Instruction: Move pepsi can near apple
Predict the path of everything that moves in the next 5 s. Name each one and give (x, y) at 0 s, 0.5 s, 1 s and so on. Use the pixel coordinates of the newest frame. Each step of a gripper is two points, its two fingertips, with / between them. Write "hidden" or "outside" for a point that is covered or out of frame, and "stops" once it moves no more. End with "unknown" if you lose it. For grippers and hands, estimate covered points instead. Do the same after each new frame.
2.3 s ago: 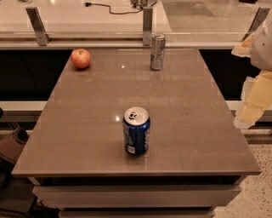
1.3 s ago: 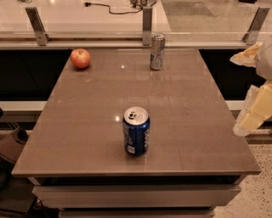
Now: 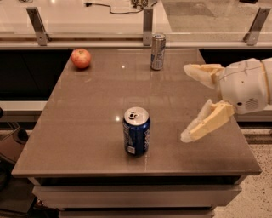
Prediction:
blue pepsi can: (136, 131) (136, 131) (136, 131) (136, 131) (136, 131) (135, 128) (134, 127) (133, 122) (132, 105) (129, 75) (128, 52)
white gripper with yellow fingers: (183, 138)/(185, 68) (166, 143)/(169, 73) (153, 147)/(156, 78) (141, 150)/(146, 83) (128, 146)/(135, 93) (124, 138)/(130, 102) (122, 134)/(127, 106) (121, 129)/(126, 101) (119, 111)/(125, 83) (114, 79)/(126, 53) (113, 53)/(127, 32)

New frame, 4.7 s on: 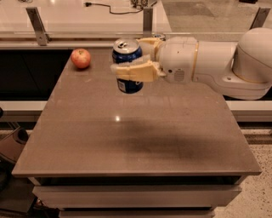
blue pepsi can: (128, 66) (128, 49) (127, 40) (124, 40) (121, 38) (118, 37) (116, 39) (113, 41) (109, 45) (109, 49) (107, 52)
white gripper with yellow fingers: (112, 68)/(126, 43) (113, 49)/(127, 29) (112, 39)/(126, 22) (110, 39)/(123, 23) (107, 36)/(120, 22) (104, 34)/(118, 22) (103, 36)/(116, 25) (100, 39)/(114, 28) (96, 42)/(110, 32) (96, 47)/(110, 36) (94, 50)/(108, 39)

